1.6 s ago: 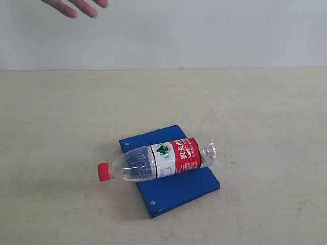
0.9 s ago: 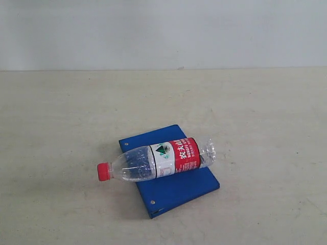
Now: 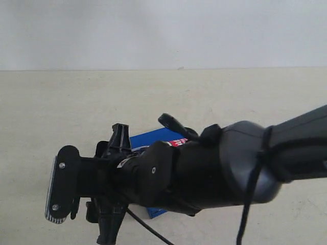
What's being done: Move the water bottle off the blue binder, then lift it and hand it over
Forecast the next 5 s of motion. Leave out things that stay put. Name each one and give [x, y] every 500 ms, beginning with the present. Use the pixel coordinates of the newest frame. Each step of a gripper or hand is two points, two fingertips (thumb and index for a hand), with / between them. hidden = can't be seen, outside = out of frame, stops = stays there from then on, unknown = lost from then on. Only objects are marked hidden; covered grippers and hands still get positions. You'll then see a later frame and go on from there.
clear water bottle with red cap and label: [158, 160] [171, 152] [183, 144] hidden [253, 81] [256, 85] [259, 85] [264, 84] stops
robot's right gripper: [90, 204]/[96, 162] [119, 177]/[121, 153] [141, 138]/[150, 118] [200, 48]/[221, 39] [250, 39]/[272, 38] [247, 50]/[266, 47] [248, 34]/[272, 28] outside [167, 133]/[167, 133] [176, 211]/[192, 193] [194, 216]/[202, 203]

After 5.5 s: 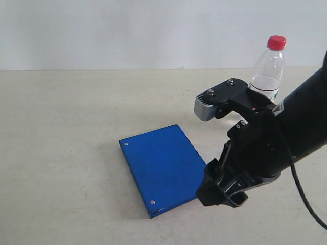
blue binder: [169, 170] [169, 170] [169, 170] [166, 170] [158, 172] [151, 173] [148, 169] [147, 164] [145, 157] [150, 162] [159, 158]
robot's left gripper: outside [63, 140]/[80, 126] [98, 158]/[114, 145] [103, 169]/[119, 156] [117, 160]/[130, 148] [117, 159]/[130, 148] [118, 153]/[131, 143] [104, 144]/[117, 135] [116, 131]/[124, 127] [123, 134]/[130, 131] [130, 118]/[134, 119]
robot's right gripper: [202, 200]/[227, 175] [180, 182]/[206, 165] [184, 142]/[206, 143] [189, 157]/[211, 157] [176, 171]/[193, 176] [164, 163]/[178, 171] [149, 184]/[152, 185] [154, 186]/[154, 186] [155, 184]/[155, 184] [162, 191]/[168, 189] [174, 199]/[187, 190]

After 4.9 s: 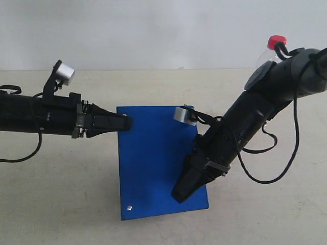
blue binder: [160, 161] [155, 144] [117, 149] [69, 88] [72, 40] [107, 0] [102, 0] [111, 0] [118, 0] [108, 3] [105, 15]
human hand: outside outside [72, 6]/[87, 2] [76, 23]/[105, 12] outside outside outside outside outside outside outside
robot's left gripper: [129, 124]/[133, 124] [127, 102]/[130, 104] [91, 103]/[97, 108] [8, 17]/[21, 20] outside outside outside outside outside outside outside
robot's right gripper: [174, 201]/[185, 194] [203, 160]/[219, 143] [224, 125]/[225, 124] [250, 54]/[251, 53] [260, 47]/[261, 46] [261, 47]/[262, 46] outside outside outside [324, 204]/[325, 204] outside

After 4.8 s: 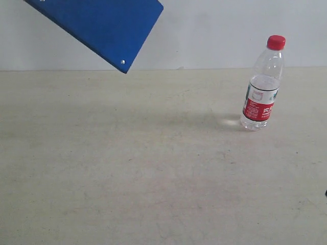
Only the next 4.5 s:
blue binder: [98, 10] [116, 23] [130, 31] [124, 26] [113, 24] [115, 24] [116, 25] [114, 24] [106, 27] [99, 33]
human hand: outside outside [84, 0]/[94, 18] [80, 0]/[90, 16] [72, 0]/[82, 12] [74, 0]/[84, 12] [75, 0]/[85, 12] [73, 0]/[84, 11] [69, 0]/[79, 15] [64, 0]/[74, 21]

